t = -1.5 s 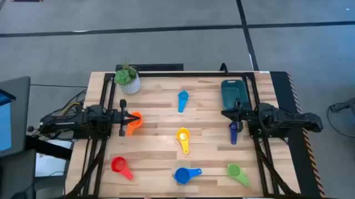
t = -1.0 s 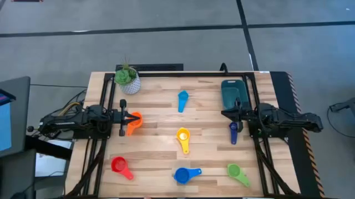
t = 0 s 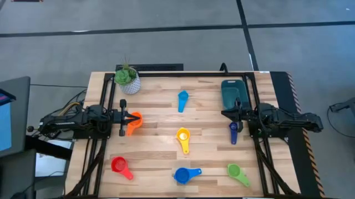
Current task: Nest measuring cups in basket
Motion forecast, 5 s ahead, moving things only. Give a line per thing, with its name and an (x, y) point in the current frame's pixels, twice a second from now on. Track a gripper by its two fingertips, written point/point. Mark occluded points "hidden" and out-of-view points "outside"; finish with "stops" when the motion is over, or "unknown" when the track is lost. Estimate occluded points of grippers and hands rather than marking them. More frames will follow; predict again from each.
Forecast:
robot's left gripper: (140, 118)/(140, 118) (140, 118)/(140, 118) (140, 117)/(140, 117) (140, 117)/(140, 117) (142, 114)/(142, 118) (144, 118)/(145, 122) (142, 124)/(143, 127) (138, 136)/(138, 139) (133, 149)/(133, 152) (129, 150)/(129, 152) (128, 147)/(129, 151)
robot's right gripper: (221, 113)/(221, 111) (221, 113)/(221, 111) (222, 106)/(223, 104) (222, 100)/(223, 99) (211, 101)/(212, 100) (199, 109)/(200, 107) (185, 120)/(185, 118) (171, 123)/(172, 121) (166, 129)/(167, 127) (162, 128)/(165, 122) (165, 132)/(168, 126)

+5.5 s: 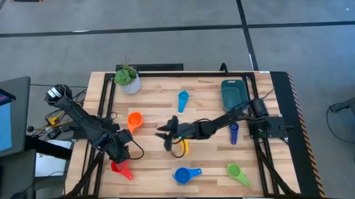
red measuring cup: (121, 167) (121, 167) (121, 167) (121, 167) (122, 167) (122, 166) (122, 167) (120, 160) (125, 135) (130, 125) (132, 124)
robot's left gripper: (126, 140)/(129, 147) (119, 145)/(122, 152) (114, 149)/(117, 155) (117, 150)/(119, 157) (116, 153)/(118, 159) (120, 155)/(120, 158) (120, 157)/(120, 157) (122, 149)/(122, 149) (132, 122)/(132, 122) (139, 115)/(139, 115) (138, 115)/(138, 115)
robot's right gripper: (155, 135)/(157, 130) (144, 145)/(145, 139) (140, 146)/(141, 141) (142, 147)/(143, 141) (145, 158)/(146, 153) (151, 159)/(151, 153) (158, 161)/(158, 155) (181, 137)/(181, 135) (190, 141)/(190, 140) (191, 141)/(191, 140) (190, 137)/(190, 137)

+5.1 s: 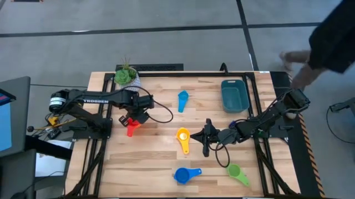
red measuring cup: (133, 124) (134, 124) (135, 123) (135, 123) (141, 128) (154, 138) (157, 146) (160, 154) (162, 153) stops
orange measuring cup: (134, 123) (135, 123) (135, 123) (136, 124) (141, 129) (155, 139) (159, 147) (161, 155) (163, 153) stops
robot's left gripper: (140, 114)/(139, 115) (141, 112)/(140, 114) (137, 109)/(137, 111) (134, 112)/(135, 116) (141, 118)/(141, 118) (153, 130)/(153, 130) (155, 137)/(155, 137) (159, 143)/(160, 144) (161, 141)/(161, 141) (160, 134)/(163, 141) (161, 128)/(163, 136)
robot's right gripper: (190, 137)/(190, 136) (190, 137)/(190, 136) (190, 137)/(190, 135) (190, 137)/(190, 135) (191, 137)/(192, 136) (195, 138)/(195, 137) (193, 139)/(193, 137) (194, 145)/(195, 141) (191, 152)/(192, 148) (181, 165)/(181, 156) (181, 170)/(181, 163)

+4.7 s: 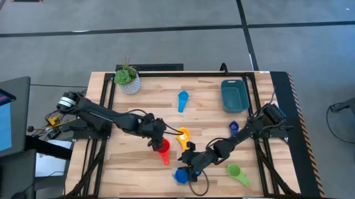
large blue measuring cup: (186, 175) (186, 175) (189, 173) (184, 166) (172, 152) (165, 145) (166, 147) (166, 147) (165, 148) stops
robot's left gripper: (161, 129)/(164, 137) (162, 131)/(164, 139) (158, 126)/(161, 133) (150, 119)/(153, 125) (145, 125)/(148, 131) (145, 126)/(148, 132) (144, 127)/(148, 133) (144, 128)/(148, 134) (144, 131)/(147, 137) (145, 139)/(147, 146) (150, 144)/(152, 150)
robot's right gripper: (178, 169)/(178, 161) (183, 170)/(182, 163) (184, 169)/(184, 163) (181, 163)/(181, 162) (167, 151)/(168, 150) (167, 138)/(168, 137) (167, 141)/(169, 140) (167, 141)/(169, 141) (164, 142)/(170, 141) (170, 152)/(174, 147) (173, 153)/(174, 150)

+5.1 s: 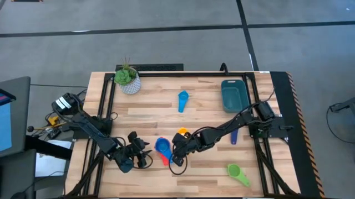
robot's left gripper: (150, 145)/(152, 151) (154, 149)/(156, 155) (158, 150)/(159, 156) (159, 148)/(160, 154) (161, 149)/(163, 155) (161, 149)/(162, 156) (156, 127)/(160, 133) (164, 132)/(167, 138) (180, 120)/(182, 125) (181, 124)/(183, 130) (179, 127)/(181, 132)
robot's right gripper: (173, 153)/(174, 151) (174, 154)/(175, 152) (174, 156)/(175, 154) (173, 155)/(173, 153) (169, 158)/(169, 156) (175, 149)/(176, 147) (198, 125)/(203, 120) (212, 129)/(218, 125) (207, 135)/(211, 132) stops

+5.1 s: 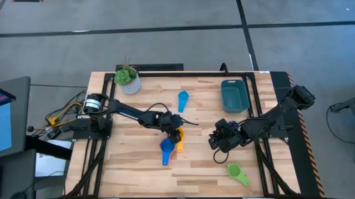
yellow measuring cup: (179, 138) (185, 134) (172, 146) (166, 150) stops
green measuring cup: (238, 174) (238, 174) (238, 174) (238, 174) (238, 174) (238, 174) (238, 174) (233, 173) (215, 164) (193, 140) (187, 132)
robot's left gripper: (179, 127)/(181, 132) (185, 122)/(186, 124) (169, 135)/(169, 136) (169, 138)/(169, 140) (170, 136)/(170, 141) (173, 129)/(173, 134) (173, 132)/(174, 137) (172, 128)/(172, 134) (180, 133)/(180, 138) (183, 127)/(184, 132) (185, 120)/(187, 125)
robot's right gripper: (209, 135)/(213, 132) (209, 136)/(212, 134) (210, 136)/(213, 134) (209, 135)/(211, 132) (209, 136)/(212, 134) (220, 151)/(222, 149) (234, 166)/(236, 162) (233, 168)/(236, 162) (207, 154)/(208, 152) (190, 129)/(190, 129) (188, 122)/(188, 122)

